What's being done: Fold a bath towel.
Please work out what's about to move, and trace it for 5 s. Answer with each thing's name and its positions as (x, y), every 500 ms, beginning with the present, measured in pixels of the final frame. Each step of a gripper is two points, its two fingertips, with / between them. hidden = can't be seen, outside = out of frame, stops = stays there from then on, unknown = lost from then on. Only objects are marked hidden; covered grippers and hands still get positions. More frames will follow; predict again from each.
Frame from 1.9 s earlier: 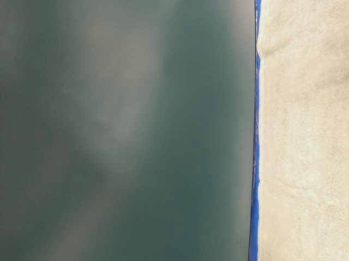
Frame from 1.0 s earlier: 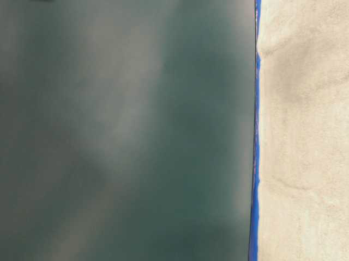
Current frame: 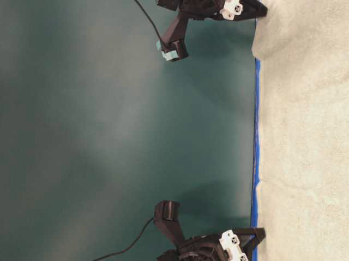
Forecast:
pale green bath towel: (306, 130) (298, 131) (289, 131) (301, 130) (330, 131) (345, 133) stops
left gripper: (265, 234)/(263, 230) (242, 240)/(241, 237) (224, 249)/(223, 246) outside outside outside outside outside outside outside outside
right gripper: (267, 12)/(266, 9) (250, 9)/(249, 6) (232, 5)/(231, 2) outside outside outside outside outside outside outside outside

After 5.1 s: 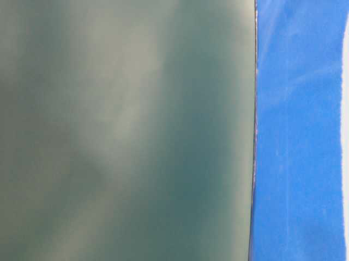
pale green bath towel: (345, 133) (345, 133) (295, 148) (235, 135) (192, 138) (178, 132) (222, 125) (298, 116) (304, 115) (309, 114) (311, 114)
right gripper: outside outside outside outside (92, 8)/(92, 3) outside outside (199, 27)/(197, 22) outside outside outside

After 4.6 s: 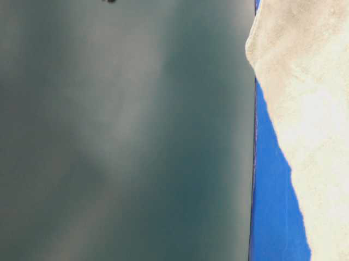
pale green bath towel: (311, 114) (311, 114) (311, 114) (311, 109) (310, 109) (311, 127) (316, 152) stops
right gripper: outside outside outside outside outside outside (348, 144)/(348, 136) (332, 141)/(329, 131) (286, 133)/(279, 120) (269, 106)/(259, 93) (265, 107)/(255, 93)

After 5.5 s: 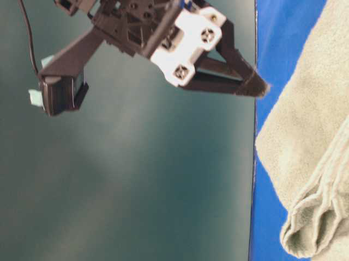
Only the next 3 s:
pale green bath towel: (315, 153) (315, 153) (303, 161) (301, 144) stops
left gripper: outside outside (248, 166)/(244, 152) (274, 75)/(270, 61) (255, 64)/(241, 56) (223, 79)/(196, 79) outside
right gripper: (268, 91)/(258, 77) (264, 50)/(256, 38) (261, 16)/(255, 7) outside outside outside outside

